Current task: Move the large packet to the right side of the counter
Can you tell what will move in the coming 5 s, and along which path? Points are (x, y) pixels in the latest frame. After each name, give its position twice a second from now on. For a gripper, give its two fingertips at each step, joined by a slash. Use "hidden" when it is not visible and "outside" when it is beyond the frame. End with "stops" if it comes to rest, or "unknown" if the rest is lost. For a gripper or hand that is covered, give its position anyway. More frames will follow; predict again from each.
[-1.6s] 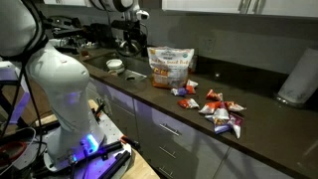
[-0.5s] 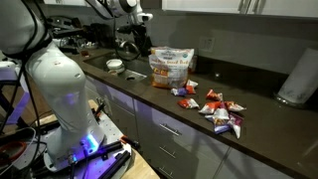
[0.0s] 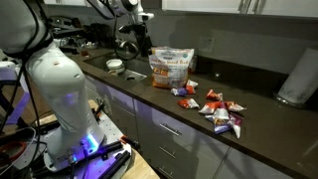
gripper: (150, 55)/(145, 53) (143, 55)/(139, 53) (142, 52)/(141, 50) (150, 55)/(152, 51) (158, 56)/(161, 53) (158, 52)/(158, 51) (158, 52)/(158, 52) (158, 56)/(158, 55) (157, 55)/(157, 55) (152, 47)/(152, 46) (152, 44)/(154, 44)

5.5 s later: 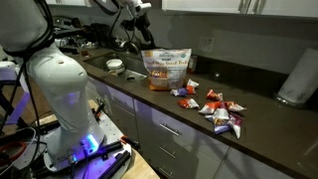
large white and orange trail mix bag: (167, 69) (167, 69) (167, 70) (167, 70) (167, 69) (167, 69) (167, 66) (166, 63) (166, 59) (170, 57) (176, 57)
gripper: (153, 48)/(155, 48) (154, 51)/(155, 49) (155, 64)/(156, 63) (158, 67)/(158, 66) (158, 64)/(158, 64) (157, 60)/(157, 60) (155, 52)/(155, 52) (156, 49)/(156, 49) (159, 44)/(159, 44) (162, 41)/(162, 41) (169, 41)/(169, 41)

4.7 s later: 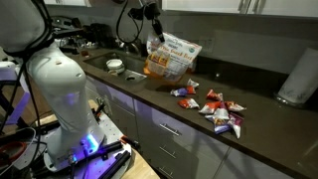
large white and orange trail mix bag: (171, 57) (179, 58) (179, 58) (178, 58) (180, 58) (191, 58) (202, 58) (215, 60) (222, 63) (229, 67) (238, 70)
gripper: (164, 41)/(164, 41) (171, 41)/(171, 41) (173, 41)/(173, 41) (173, 41)/(173, 41) (171, 41)/(171, 41) (185, 39)/(185, 39) (195, 38)/(195, 38) (209, 40)/(209, 40) (218, 44)/(218, 44) (221, 44)/(222, 44) (229, 47)/(229, 47)

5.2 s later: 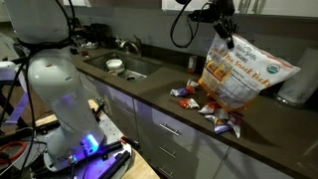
large white and orange trail mix bag: (242, 71) (253, 76) (265, 81) (277, 85) (289, 90) (293, 98) (295, 102) (297, 103) (300, 104) stops
gripper: (232, 48)/(233, 48) (243, 53)/(243, 53) (254, 57)/(254, 57) (270, 57)/(270, 57) (291, 64)/(291, 63) (293, 73)/(293, 73) (293, 80)/(293, 80) (301, 81)/(301, 81) (301, 81)/(301, 81) (301, 83)/(301, 83) (302, 84)/(302, 84)

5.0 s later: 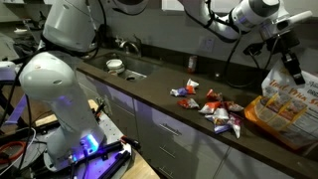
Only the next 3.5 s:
large white and orange trail mix bag: (301, 106) (300, 107) (291, 113) stops
gripper: (302, 84)/(302, 84) (302, 84)/(302, 84) (302, 84)/(302, 83) (303, 82)/(302, 80) (303, 79)/(303, 76) (303, 79)/(303, 76) (315, 82)/(314, 78) outside/(316, 78)

